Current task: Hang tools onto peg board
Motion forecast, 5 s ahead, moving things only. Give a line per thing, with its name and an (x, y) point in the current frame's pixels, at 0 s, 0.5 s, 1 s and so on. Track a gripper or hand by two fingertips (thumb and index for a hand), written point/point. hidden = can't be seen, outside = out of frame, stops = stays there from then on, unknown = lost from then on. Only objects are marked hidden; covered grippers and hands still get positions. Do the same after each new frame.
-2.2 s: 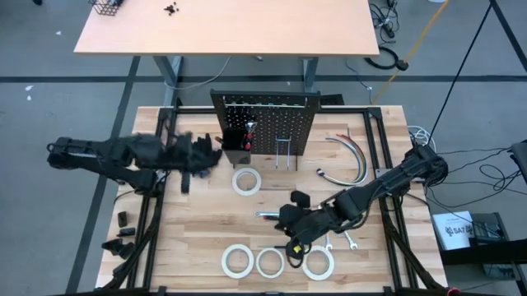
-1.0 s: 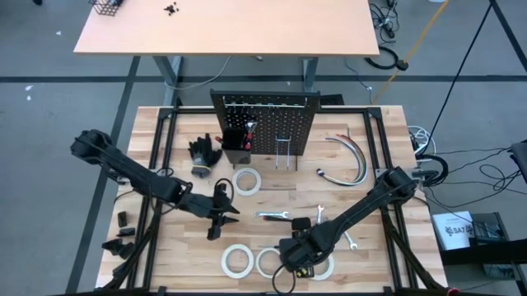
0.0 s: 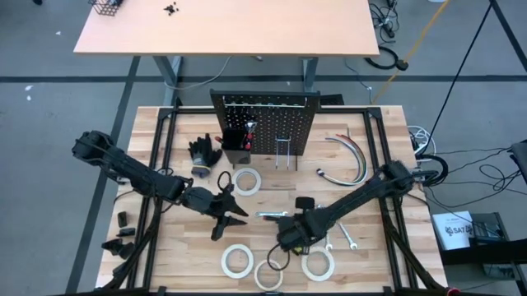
black and red screwdriver: (288, 225) (278, 224) (280, 220) (265, 209) (246, 196) (235, 188) (235, 186) (236, 186) (237, 189) (236, 197) (243, 203)
robot's left gripper: (248, 216)/(247, 223) (254, 211)/(252, 219) (254, 208)/(252, 216) (235, 196)/(234, 203) (230, 185)/(227, 191) (238, 186)/(235, 195) (240, 180)/(237, 188) (240, 182)/(240, 183) (234, 175)/(234, 176) (239, 185)/(238, 186) (244, 187)/(243, 187)
robot's right gripper: (299, 227)/(299, 225) (281, 230)/(281, 228) (279, 228)/(280, 226) (289, 221)/(289, 219) (252, 208)/(253, 206) (246, 199)/(247, 196) (247, 198)/(247, 196) (246, 197)/(247, 194) (252, 200)/(251, 187) (255, 208)/(249, 206) (248, 202)/(243, 202)

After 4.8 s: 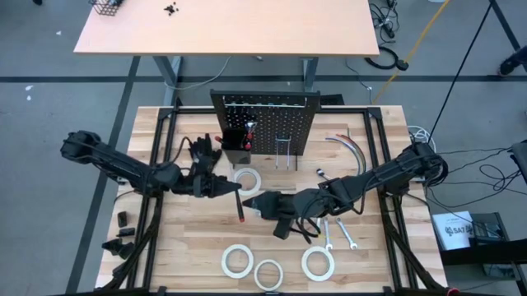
black and red screwdriver: (239, 201) (250, 205) (254, 210) (254, 210) (287, 172) (253, 152) (242, 145) (239, 144) (236, 144) stops
robot's left gripper: (241, 187)/(241, 187) (253, 189)/(252, 189) (258, 196)/(257, 196) (256, 200)/(252, 201) (235, 175)/(234, 180) (222, 168)/(222, 174) (222, 169)/(222, 174) (222, 167)/(222, 173) (221, 168)/(222, 174) (228, 199)/(227, 205) (244, 206)/(243, 212)
robot's right gripper: (248, 202)/(243, 202) (248, 206)/(243, 207) (248, 211)/(245, 211) (247, 206)/(247, 204) (272, 161)/(274, 158) (237, 142)/(238, 139) (233, 134)/(234, 132) (233, 141)/(240, 130) (237, 153)/(244, 137) (271, 213)/(272, 199) (275, 228)/(276, 215)

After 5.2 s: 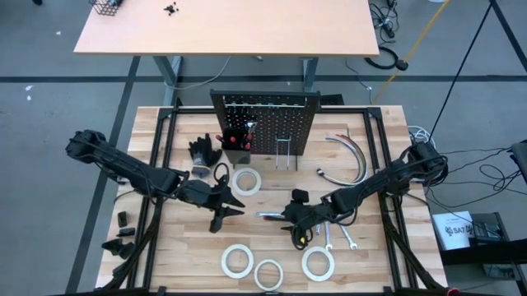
black and red screwdriver: (284, 220) (284, 220) (284, 220) (285, 221) (285, 222) (281, 219) (273, 213) (264, 212) (259, 204) (256, 198) (257, 198)
hand on the right: outside outside outside (75, 22)/(74, 33) outside outside (80, 27)/(83, 33) (79, 28)/(80, 35) (75, 39)/(76, 44) (73, 37)/(74, 42) (76, 27)/(77, 33)
robot's left gripper: (245, 207)/(244, 213) (245, 207)/(244, 213) (245, 207)/(244, 213) (245, 207)/(244, 213) (245, 207)/(244, 212) (250, 208)/(249, 214) (251, 209)/(249, 215) (251, 206)/(249, 213) (252, 202)/(250, 208) (259, 196)/(258, 202) (258, 195)/(256, 202)
robot's right gripper: (281, 228)/(281, 215) (273, 228)/(275, 216) (272, 225)/(274, 218) (276, 226)/(277, 222) (280, 226)/(280, 223) (275, 219)/(276, 217) (268, 212)/(268, 210) (264, 215)/(264, 213) (261, 204)/(261, 201) stops

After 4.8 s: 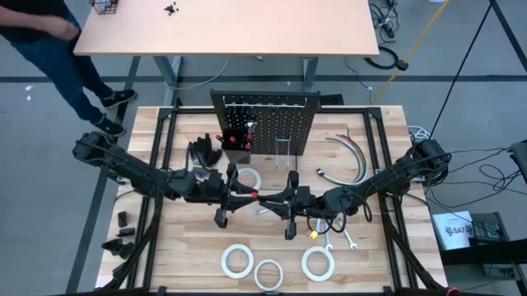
black and red screwdriver: (256, 197) (258, 198) (257, 198) (256, 196) (255, 191) (255, 191) (256, 191) (261, 192) (257, 187) (249, 166) (241, 145)
hand on the right: (76, 27)/(77, 33) outside outside outside outside outside (50, 7)/(69, 27) (59, 31)/(67, 48) (54, 57)/(54, 70) (41, 70)/(43, 80) (28, 82)/(31, 90)
robot's left gripper: (258, 191)/(257, 198) (257, 197)/(255, 204) (257, 196)/(254, 203) (257, 191)/(256, 198) (258, 188)/(257, 195) (260, 191)/(259, 193) (263, 189)/(262, 191) (267, 191)/(266, 194) (264, 190)/(264, 192) (254, 184)/(253, 194) (215, 157)/(217, 167)
robot's right gripper: (260, 201)/(260, 199) (260, 201)/(260, 199) (260, 201)/(260, 199) (259, 200)/(259, 197) (257, 195)/(258, 192) (256, 195)/(257, 188) (254, 204)/(254, 196) (254, 205)/(255, 196) (255, 201)/(256, 197) (255, 198)/(255, 195) (237, 152)/(238, 150)

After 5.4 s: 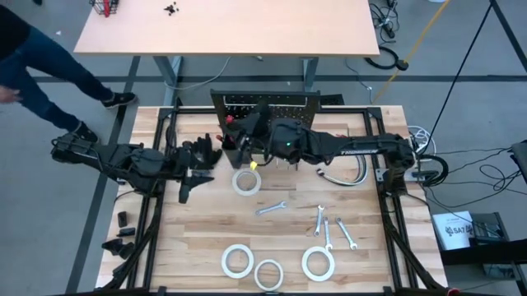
black and red screwdriver: (235, 128) (234, 143) (237, 146) (242, 138) (237, 136) (236, 138) hidden (243, 146) stops
hand on the right: (18, 91)/(21, 99) (25, 89)/(23, 97) (53, 98)/(51, 106) (68, 122)/(69, 132) (16, 148)/(15, 156) (11, 181)/(9, 189) (70, 203)/(67, 212) (73, 208)/(72, 218) (15, 229)/(13, 237) outside outside
robot's left gripper: (215, 168)/(215, 178) (216, 162)/(217, 172) (215, 157)/(217, 166) (215, 153)/(217, 163) (214, 156)/(216, 167) (214, 156)/(216, 167) (214, 156)/(216, 166) (217, 159)/(218, 169) (227, 169)/(228, 179) (234, 188)/(233, 199) (235, 205)/(235, 215)
robot's right gripper: (220, 124)/(221, 121) (223, 135)/(224, 132) (226, 146)/(228, 144) (238, 123)/(240, 121) (231, 122)/(233, 120) (230, 129)/(234, 126) (224, 132)/(238, 120) (249, 166)/(258, 150) (292, 216)/(298, 203) (295, 236)/(298, 222) (308, 247)/(307, 231)

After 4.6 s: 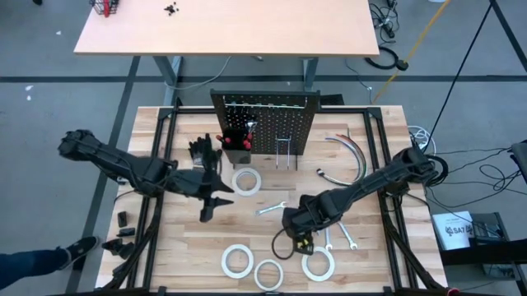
silver wrench: (347, 234) (347, 234) (347, 234) (347, 234) (347, 234) (347, 234) hidden hidden hidden (310, 216) (296, 211)
robot's left gripper: (234, 192)/(234, 202) (235, 208)/(236, 217) (232, 220)/(231, 230) (232, 222)/(232, 232) (243, 198)/(246, 207) (248, 190)/(252, 198) (247, 191)/(249, 200) (247, 191)/(249, 201) (249, 193)/(251, 202) (269, 205)/(267, 214) (280, 204)/(275, 213)
robot's right gripper: (297, 239)/(299, 225) (309, 248)/(308, 233) (313, 249)/(314, 234) (333, 227)/(328, 213) (341, 216)/(343, 202) (338, 220)/(345, 210) (339, 228)/(347, 222) (340, 230)/(342, 229) (334, 220)/(335, 219) (301, 210)/(301, 209) (293, 201)/(293, 201)

